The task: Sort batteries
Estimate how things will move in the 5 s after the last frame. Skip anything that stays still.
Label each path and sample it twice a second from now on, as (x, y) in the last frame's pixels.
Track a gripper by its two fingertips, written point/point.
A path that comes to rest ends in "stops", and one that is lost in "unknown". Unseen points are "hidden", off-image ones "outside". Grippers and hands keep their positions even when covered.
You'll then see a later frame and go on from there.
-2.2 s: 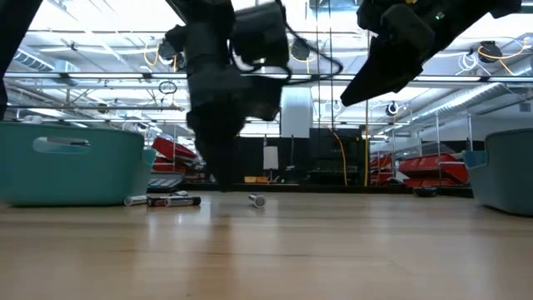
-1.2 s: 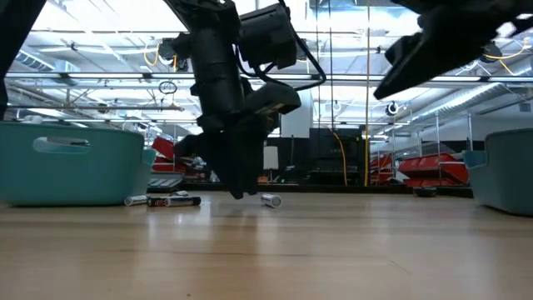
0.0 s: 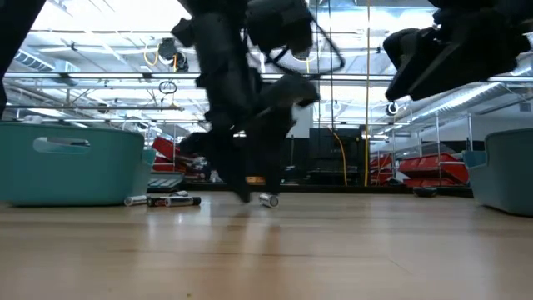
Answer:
silver and black battery: (177, 196) (177, 196) (177, 196) (177, 196) (177, 196) (177, 196) (174, 195) (169, 195) (164, 194) stops
robot's left gripper: (246, 201)/(273, 194) (265, 164)/(295, 153) (261, 164)/(293, 152) (213, 177)/(240, 172) (179, 174)/(198, 180) (183, 180)/(200, 188) (173, 201)/(192, 208) (182, 209)/(183, 209) (201, 187)/(205, 189) (172, 172)/(175, 177) (158, 173)/(157, 183)
robot's right gripper: (409, 95)/(389, 95) (426, 93)/(403, 94) (435, 110)/(411, 109) (446, 131)/(421, 128) (440, 124)/(416, 121) (441, 125)/(417, 122) (447, 130)/(422, 128) (455, 133)/(429, 130) stops

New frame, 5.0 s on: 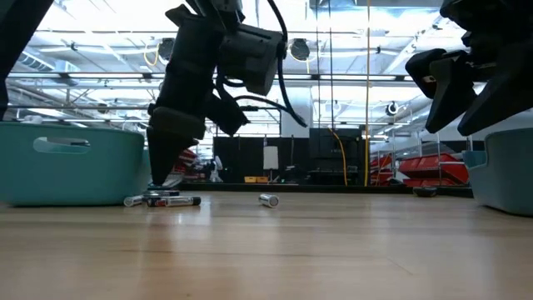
silver battery: (268, 200) (268, 200) (268, 200) (268, 200) (268, 200) (268, 200) (268, 200) (268, 200) (267, 200) (254, 197) (160, 146)
silver and black battery: (162, 194) (162, 194) (152, 179) (135, 155) (118, 130) hidden hidden hidden hidden hidden hidden
robot's left gripper: (158, 173)/(157, 183) (166, 180)/(162, 190) (161, 200)/(158, 207) (171, 172)/(170, 174) (116, 120)/(117, 121) (192, 122)/(205, 123) (269, 186)/(296, 181) (247, 191)/(272, 191) (252, 201)/(278, 200) (238, 218)/(242, 219) (154, 142)/(155, 143)
robot's right gripper: (458, 130)/(431, 128) (474, 128)/(443, 127) (473, 128)/(442, 126) (471, 128)/(440, 126) (473, 128)/(442, 127) (471, 125)/(440, 124) (467, 121)/(437, 120) (469, 123)/(438, 122) (469, 123)/(438, 122) (469, 123)/(439, 122) (473, 130)/(442, 128)

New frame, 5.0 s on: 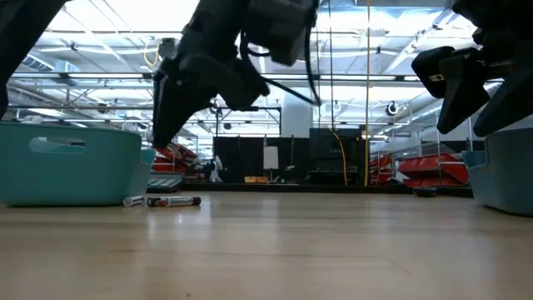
silver and black battery: (183, 201) (183, 201) (183, 201) (183, 201) (183, 201) (185, 201) (195, 203) (208, 205) hidden hidden hidden
robot's left gripper: (154, 142)/(155, 143) (125, 119)/(127, 120) (90, 107)/(94, 110) (169, 114)/(186, 115) (183, 191)/(195, 198) (183, 197)/(192, 206) (216, 208)/(217, 210) (232, 161)/(232, 161) (141, 105)/(141, 106) (169, 111)/(178, 113) (177, 166)/(187, 172)

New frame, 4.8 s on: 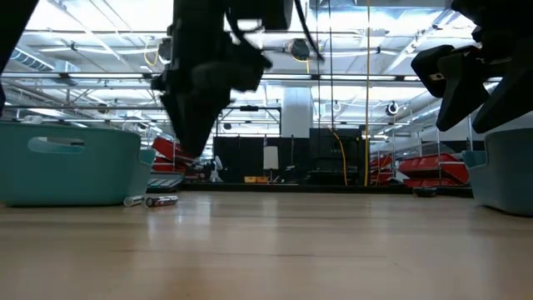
robot's left gripper: (188, 149)/(198, 153) (167, 174)/(176, 181) (162, 204)/(169, 211) (167, 173)/(168, 173) (122, 114)/(126, 119) (199, 135)/(213, 135) (156, 177)/(149, 187) (93, 172)/(80, 182) (122, 180)/(136, 193) (148, 194)/(171, 203) (127, 190)/(149, 201)
robot's right gripper: (472, 127)/(442, 126) (473, 128)/(442, 127) (473, 128)/(442, 126) (473, 128)/(442, 127) (475, 132)/(444, 130) (472, 126)/(441, 125) (482, 122)/(447, 123) (486, 123)/(451, 124) (489, 120)/(453, 121) (508, 119)/(467, 120) (509, 117)/(467, 118)

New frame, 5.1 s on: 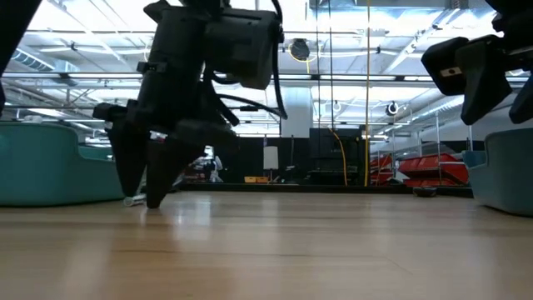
silver battery: (134, 201) (138, 201) (137, 201) (139, 200) (139, 200) (139, 200) (137, 201) (166, 111) (81, 88) hidden hidden
robot's left gripper: (130, 196)/(152, 207) (122, 208)/(142, 221) (116, 198)/(129, 211) (93, 163)/(84, 175) (141, 166)/(115, 177) (155, 184)/(128, 193) (140, 207)/(136, 208) (166, 124)/(165, 125) (82, 91)/(82, 92) (94, 110)/(96, 118) (135, 69)/(137, 72)
robot's right gripper: (509, 116)/(467, 118) (520, 116)/(475, 118) (519, 116)/(475, 117) (519, 116)/(475, 118) (519, 116)/(474, 117) (520, 118)/(475, 119) (520, 119)/(475, 120) (519, 119)/(475, 120) (521, 122)/(477, 123) (484, 131)/(457, 128) outside

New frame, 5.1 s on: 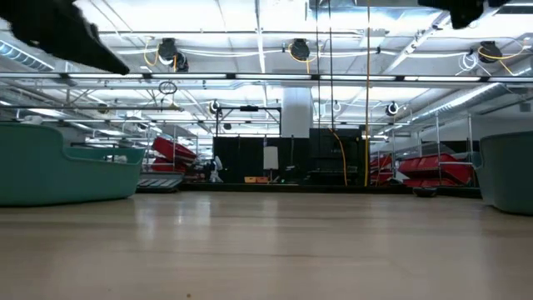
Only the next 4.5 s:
robot's left gripper: (132, 69)/(131, 70) (121, 14)/(119, 9) outside (98, 26)/(97, 26) (100, 54)/(100, 54) stops
robot's right gripper: outside outside outside outside (446, 7)/(446, 7) (445, 13)/(445, 13) stops

